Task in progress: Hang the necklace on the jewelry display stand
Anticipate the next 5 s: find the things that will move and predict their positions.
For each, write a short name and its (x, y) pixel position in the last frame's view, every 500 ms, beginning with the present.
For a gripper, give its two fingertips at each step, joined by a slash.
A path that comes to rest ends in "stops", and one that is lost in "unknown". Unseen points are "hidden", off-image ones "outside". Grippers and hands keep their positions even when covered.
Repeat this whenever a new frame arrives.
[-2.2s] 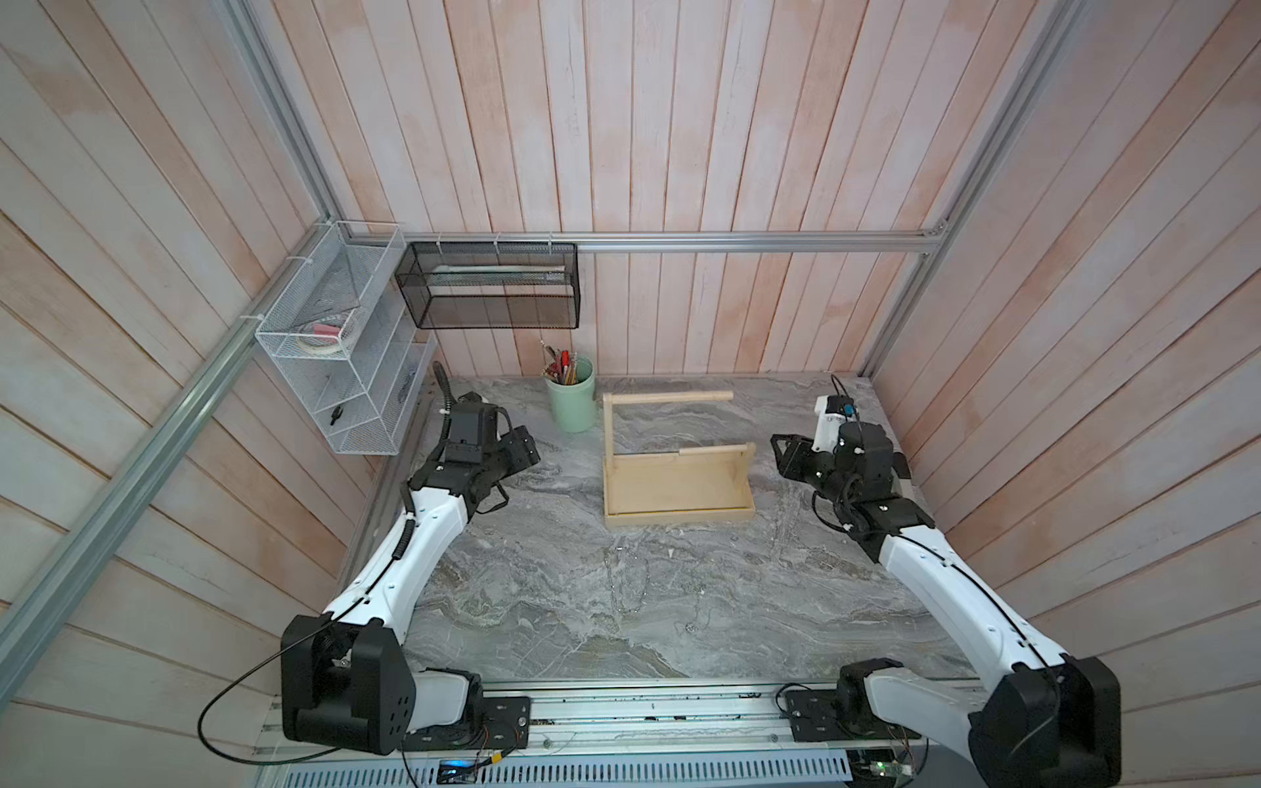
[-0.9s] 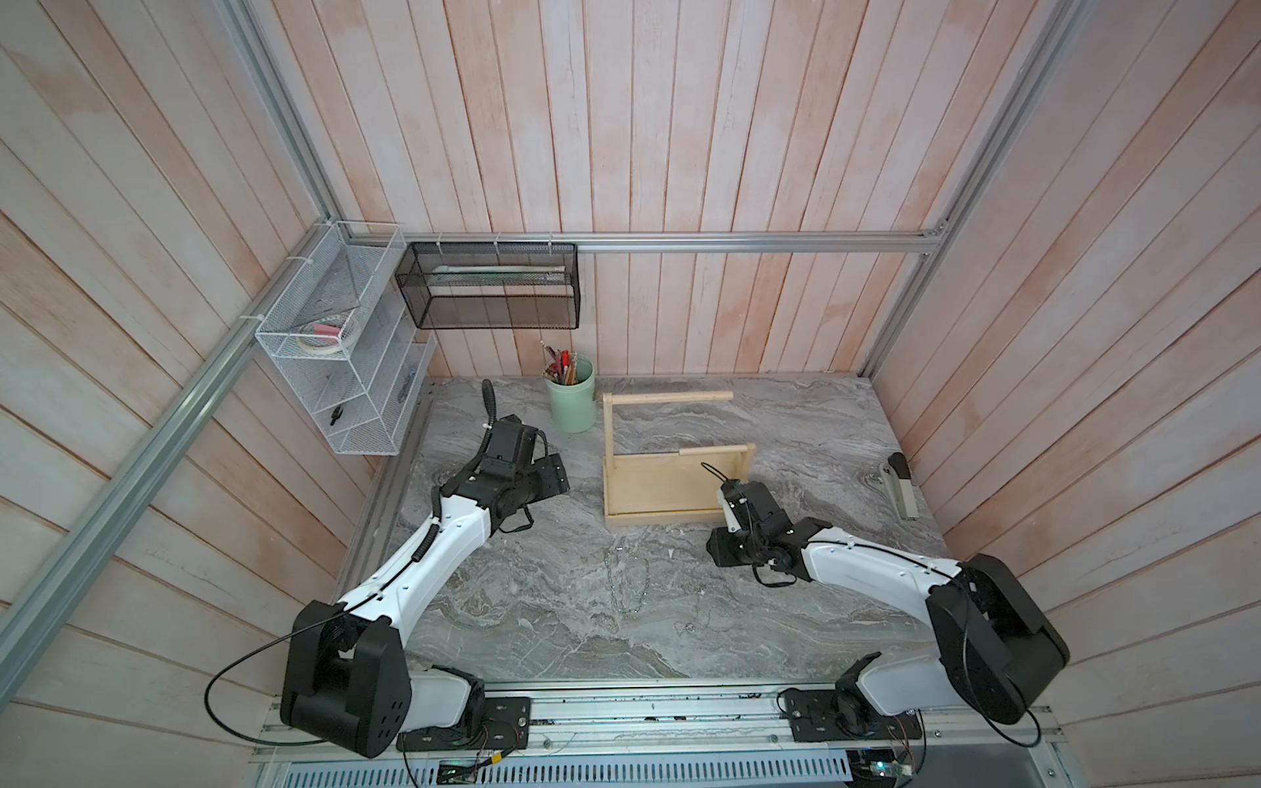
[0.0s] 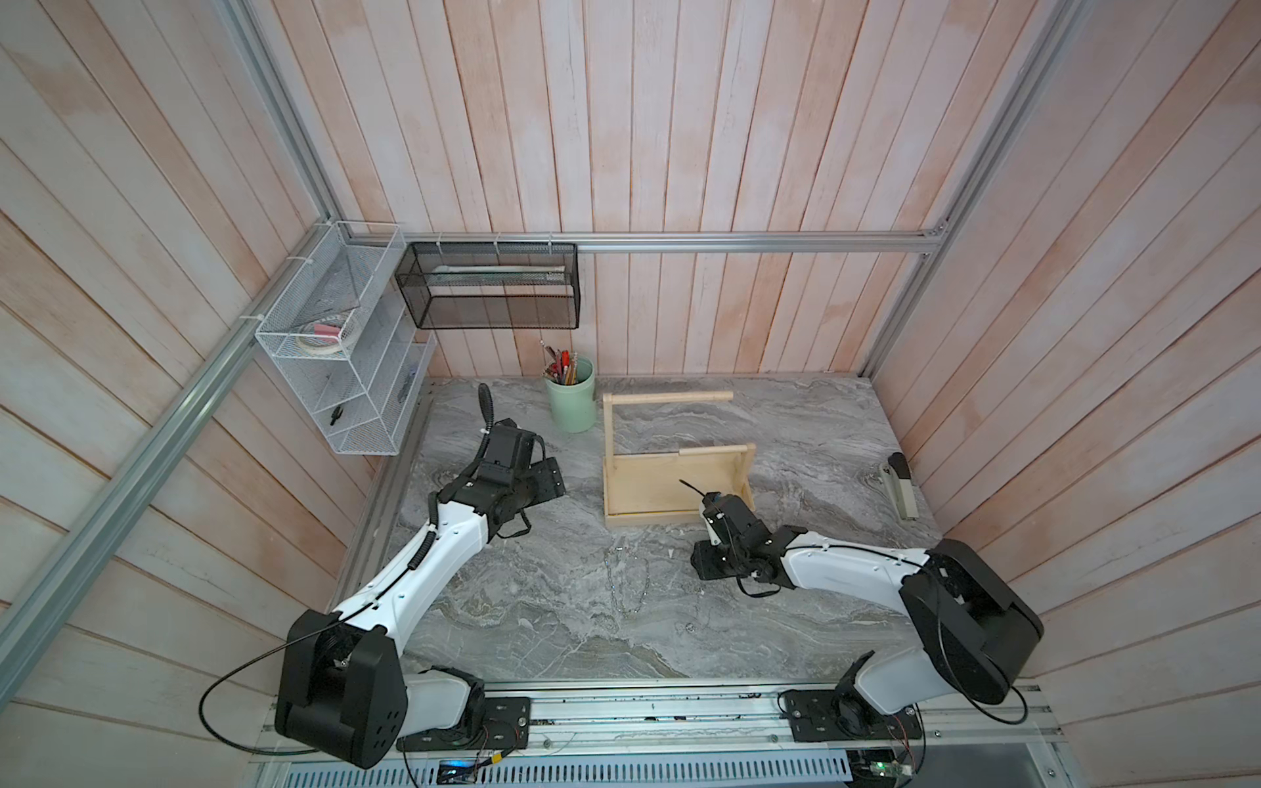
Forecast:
thin gold pendant necklace: (688, 583) (688, 583) (688, 583) (688, 583) (688, 583) (688, 583) (688, 583) (687, 582) (684, 573) (681, 552) (678, 513)
robot's left gripper: (521, 487)/(558, 476) (520, 488)/(557, 476) (519, 488)/(556, 476) (518, 489)/(556, 477) (524, 484)/(561, 473) (526, 482)/(563, 472) (525, 482)/(563, 472) (525, 482)/(562, 471) (525, 482)/(562, 471) (545, 480)/(582, 473) (605, 478)/(639, 484)
robot's right gripper: (692, 563)/(709, 560) (681, 572)/(697, 569) (694, 575)/(695, 575) (706, 584)/(706, 583) (717, 569)/(717, 569) (716, 591)/(738, 587) (710, 597)/(729, 593) (712, 591)/(713, 591) (709, 574)/(710, 574) (696, 524)/(697, 524) (692, 477)/(693, 476)

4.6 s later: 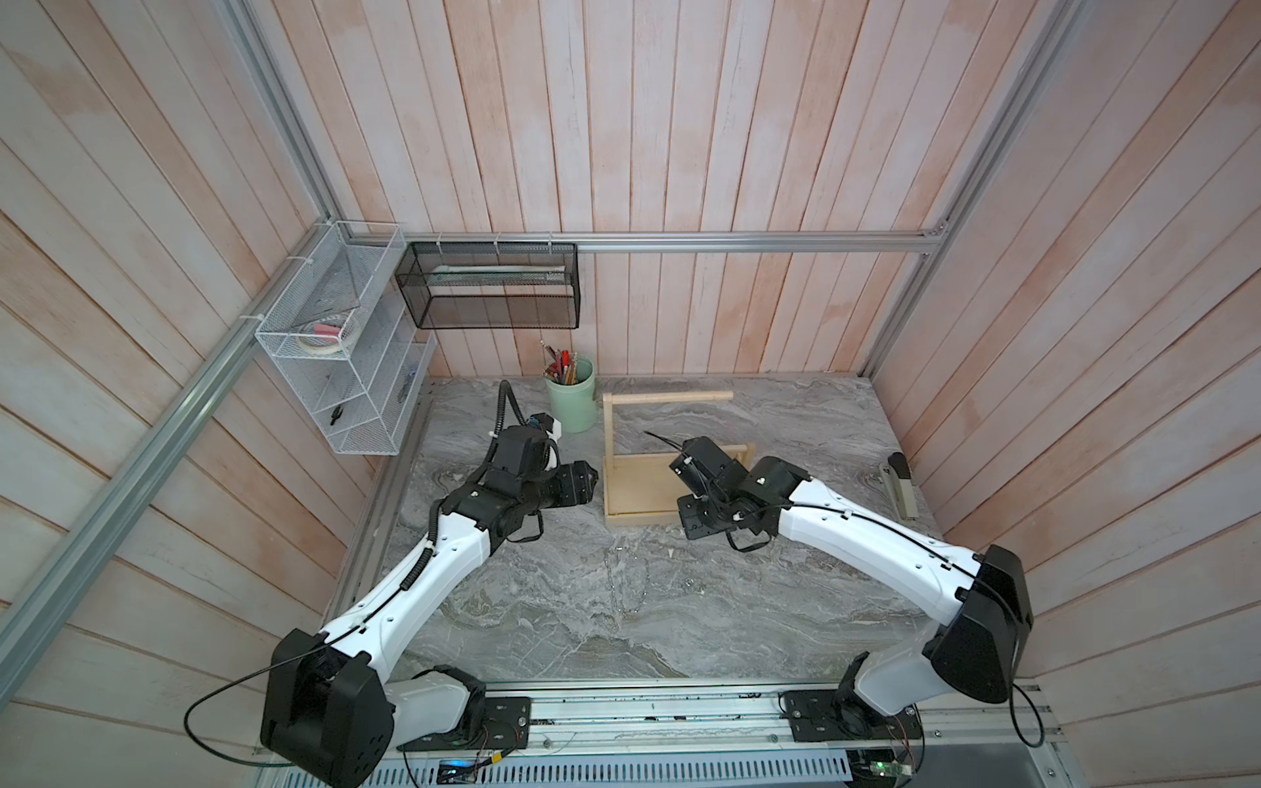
thin gold pendant necklace: (680, 546) (678, 500) (678, 482) (675, 479) (675, 476) (676, 476) (674, 471) (675, 464) (676, 455) (674, 458) (682, 445)
robot's left gripper: (561, 480)/(596, 476) (613, 474)/(646, 481) (640, 453)/(671, 466) (647, 446)/(676, 458) (652, 438)/(680, 450) (654, 438)/(683, 450) (654, 429)/(684, 440) (659, 424)/(682, 433) (669, 422)/(683, 428) (677, 423)/(679, 424) (681, 415)/(681, 415)
robot's right gripper: (697, 515)/(697, 515) (690, 461)/(691, 460) (686, 439)/(687, 439) (684, 436)/(685, 436) (686, 433)/(686, 433) (685, 432)/(686, 432) (686, 431)/(687, 431) (687, 433)/(687, 433) (684, 428)/(685, 428) (687, 424)/(687, 423) (694, 409)/(694, 409)

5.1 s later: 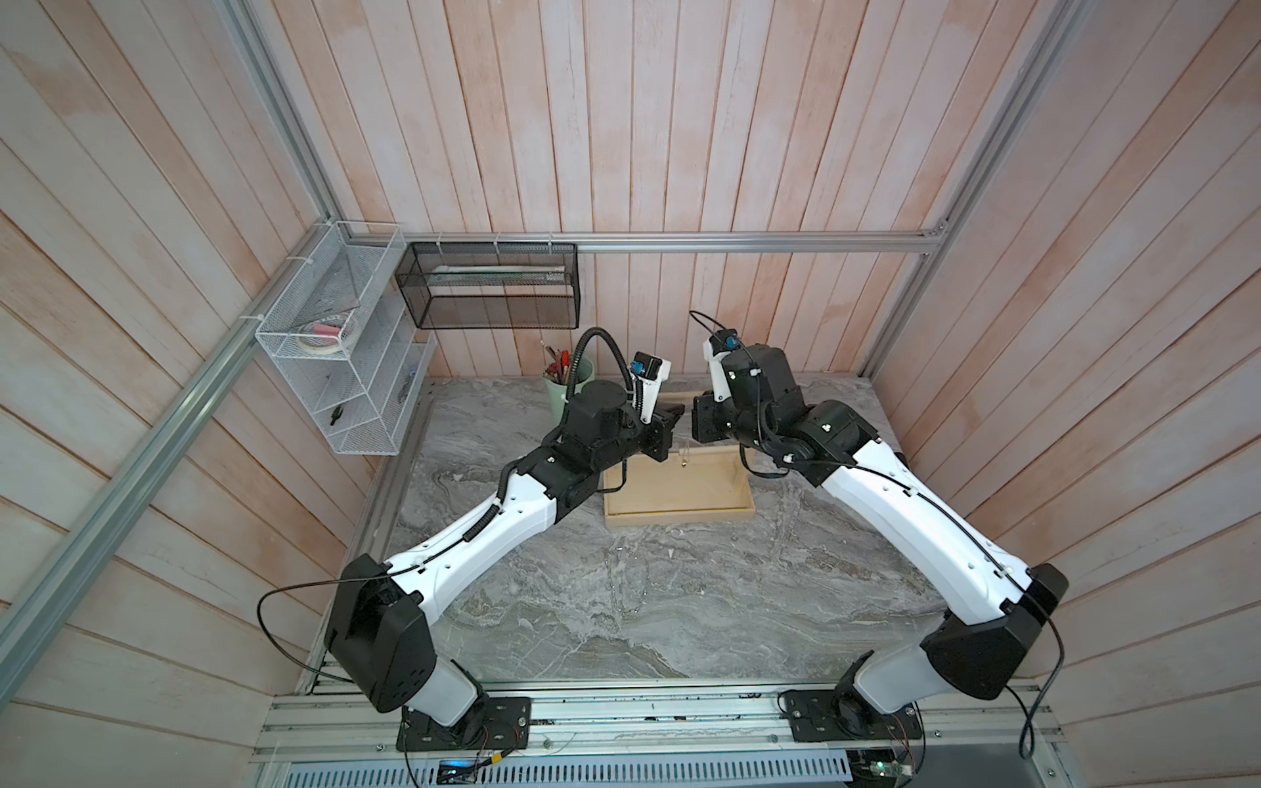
thin gold pendant necklace: (684, 441) (688, 433) (686, 431) (688, 429) (690, 430) (690, 432) (691, 433) (690, 430) (690, 425) (693, 417) (721, 408)
robot's left gripper: (682, 409)/(683, 409) (674, 405)/(694, 415) (680, 391)/(697, 399) (686, 388)/(695, 392) (681, 388)/(701, 398) (679, 391)/(700, 401) (676, 390)/(697, 400) (677, 385)/(693, 392) (681, 386)/(696, 393) (700, 380)/(701, 381) (720, 363)/(721, 363)
robot's right gripper: (696, 403)/(697, 403) (696, 384)/(696, 384) (694, 384)/(695, 384) (694, 383)/(695, 383) (697, 382)/(698, 382) (698, 382)/(699, 382) (698, 382)/(699, 382) (699, 381)/(700, 381) (696, 379)/(697, 379) (705, 371)/(705, 371) (735, 366)/(735, 366)

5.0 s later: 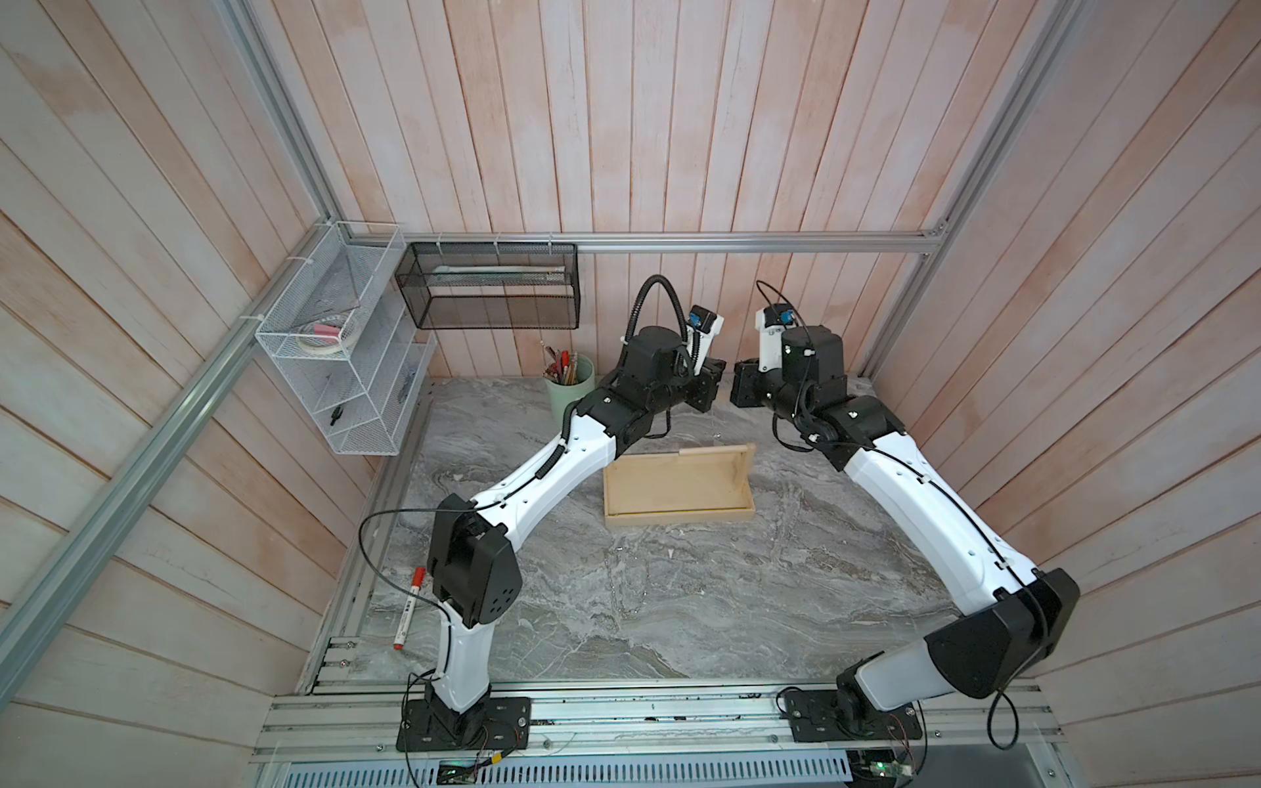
thin gold pendant necklace: (723, 408) (728, 408) (704, 413) (671, 420) (653, 427) (643, 429) (635, 432) stops
robot's left gripper: (722, 363)/(722, 363) (732, 365)/(733, 365) (697, 376)/(697, 376) (656, 380)/(657, 380) (640, 377)/(641, 377) (632, 382)/(632, 382) (627, 391)/(637, 393) (607, 381)/(645, 388) (549, 452)/(591, 455) stops
robot's right gripper: (737, 366)/(737, 366) (745, 365)/(746, 365) (712, 371)/(712, 371) (671, 372)/(672, 372) (661, 376)/(667, 375) (674, 370)/(682, 368) (671, 408)/(682, 405) (666, 468)/(682, 463) (643, 547)/(663, 540) (633, 563)/(648, 558) (640, 565)/(640, 565)

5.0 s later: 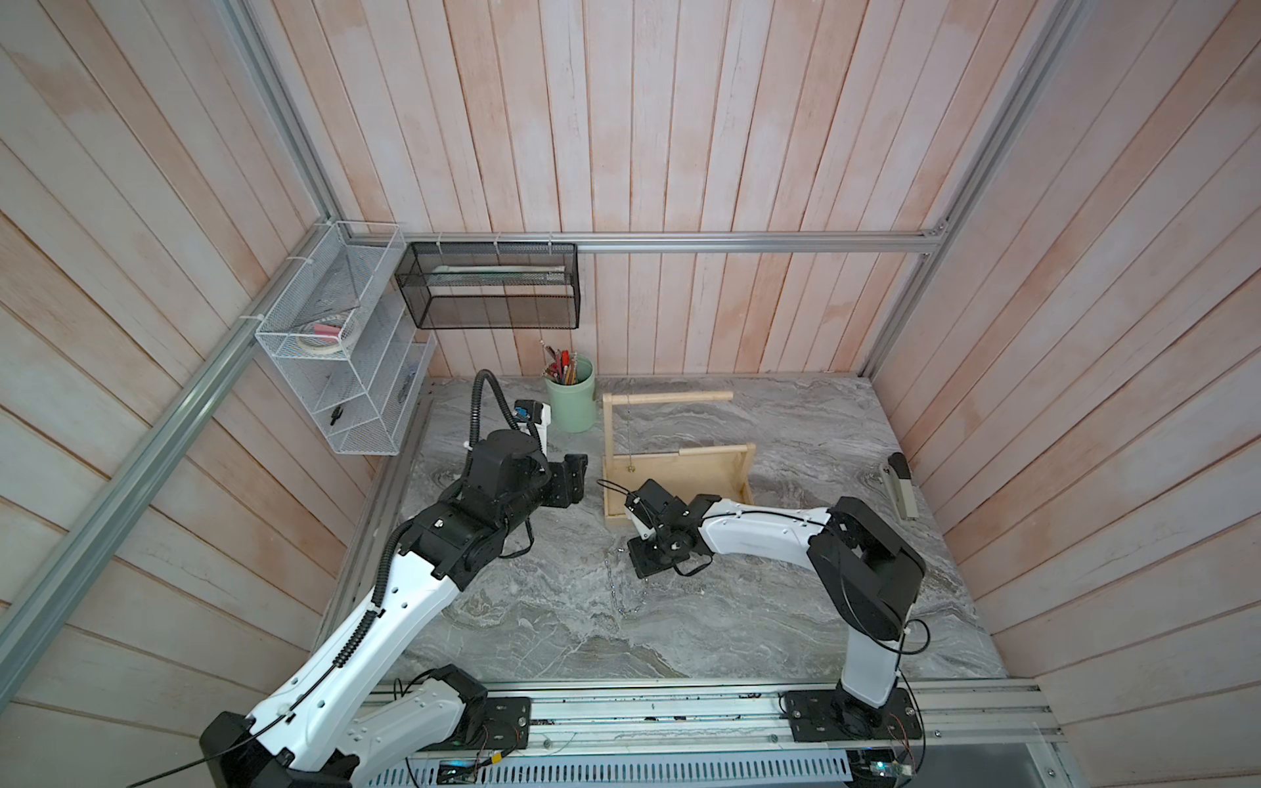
thin silver chain necklace: (628, 579) (628, 579) (628, 579) (628, 579) (628, 577) (628, 570) (631, 553) (635, 530) (639, 506) (645, 491) (668, 463)
robot's left gripper: (544, 457)/(585, 460) (549, 483)/(585, 483) (553, 484)/(588, 484) (551, 483)/(586, 482) (548, 482)/(584, 481) (547, 496)/(582, 495) (585, 497)/(617, 500) (612, 470)/(643, 478) (621, 455)/(652, 464) (635, 447)/(664, 456) (658, 425)/(658, 425)
robot's right gripper: (640, 565)/(640, 565) (643, 528)/(644, 528) (639, 558)/(654, 552) (632, 580)/(646, 574) (638, 584)/(640, 583) (647, 554)/(648, 554) (644, 491)/(645, 491) (649, 457)/(649, 457) (651, 448)/(652, 448) (651, 442)/(652, 441) (677, 418)/(678, 418)

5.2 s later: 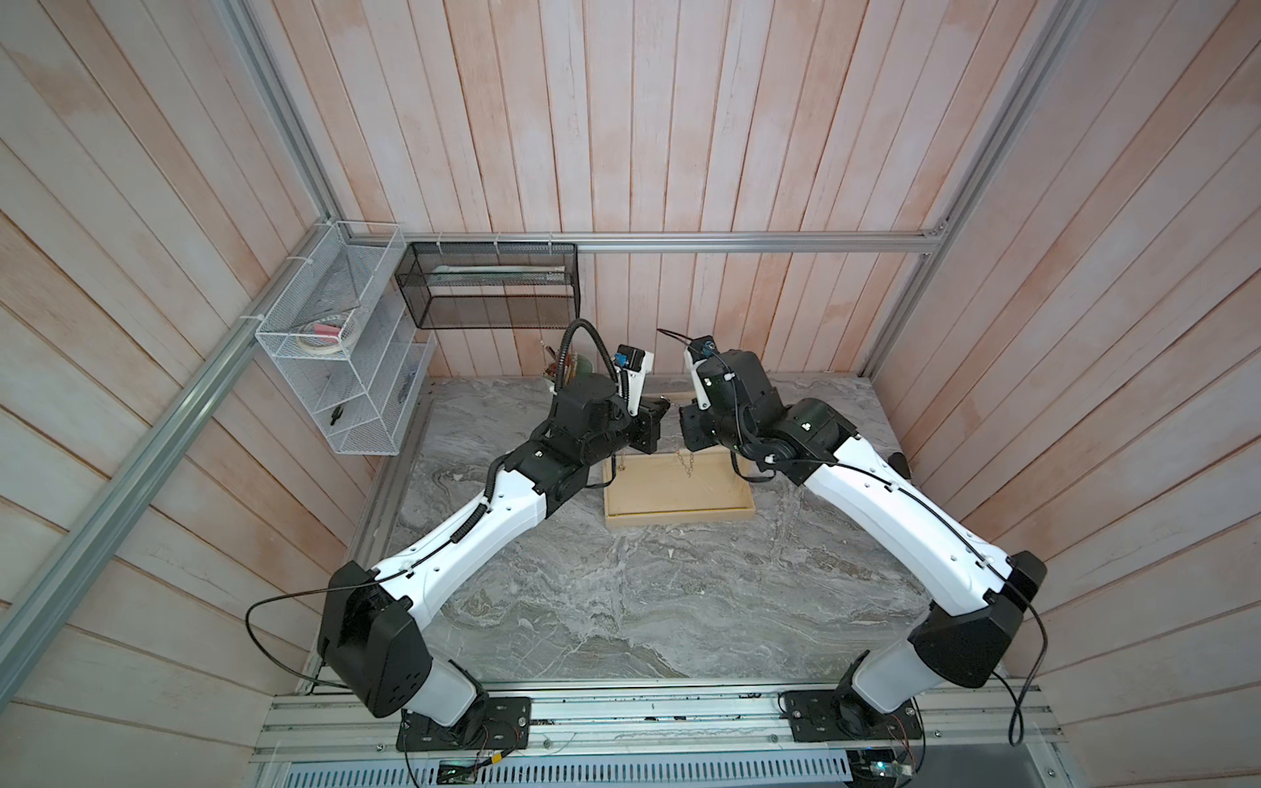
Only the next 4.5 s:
thin silver chain necklace: (682, 447) (715, 412) (729, 409) (718, 413) (702, 418) (689, 422) (676, 427) stops
robot's left gripper: (667, 403)/(668, 403) (712, 363)/(712, 363) (733, 366)/(733, 366) (716, 374)/(716, 375) (688, 375)/(689, 375) (678, 380)/(679, 380) (670, 389)/(676, 391) (631, 380)/(680, 389) (507, 473)/(554, 468) (480, 476)/(528, 476)
robot's right gripper: (692, 409)/(692, 409) (729, 374)/(729, 374) (751, 370)/(751, 370) (731, 371)/(732, 371) (694, 378)/(694, 378) (679, 383)/(689, 380) (708, 373)/(721, 371) (724, 394)/(769, 390) (806, 488)/(857, 497) (815, 488)/(862, 499)

